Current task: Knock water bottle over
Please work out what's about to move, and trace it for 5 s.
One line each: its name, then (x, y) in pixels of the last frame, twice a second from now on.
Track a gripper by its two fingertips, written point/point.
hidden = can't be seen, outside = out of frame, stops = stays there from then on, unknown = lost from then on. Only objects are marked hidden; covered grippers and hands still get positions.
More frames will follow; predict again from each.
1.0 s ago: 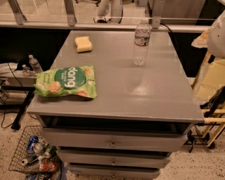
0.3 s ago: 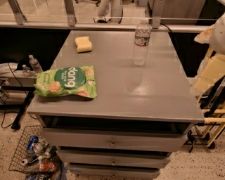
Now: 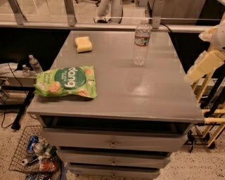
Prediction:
clear plastic water bottle: (142, 43) (142, 43) (142, 43) (142, 43) (142, 43) (142, 43) (142, 43) (141, 43) (138, 44) (137, 35) (135, 38)
robot gripper: (186, 80)/(199, 36) (180, 75)/(196, 34) (170, 73)/(188, 36) (155, 69)/(175, 38) (140, 65)/(162, 41) (136, 62)/(156, 40) (132, 58)/(150, 38) (129, 54)/(144, 38) (131, 50)/(138, 42) (133, 43)/(137, 33) (134, 47)/(134, 34)

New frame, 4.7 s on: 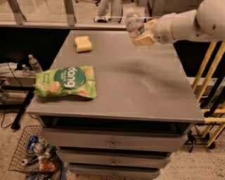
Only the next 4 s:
clear plastic water bottle: (137, 32) (134, 41) (131, 51) (134, 75) (136, 85) (135, 84) (134, 83) (130, 80) (128, 78)
robot gripper: (133, 41)/(137, 30) (134, 50)/(133, 36) (136, 59)/(128, 43) (144, 81)/(129, 70) (147, 91)/(128, 79) (147, 91)/(127, 78) (147, 91)/(125, 76) (156, 91)/(118, 72) (163, 89)/(121, 65)

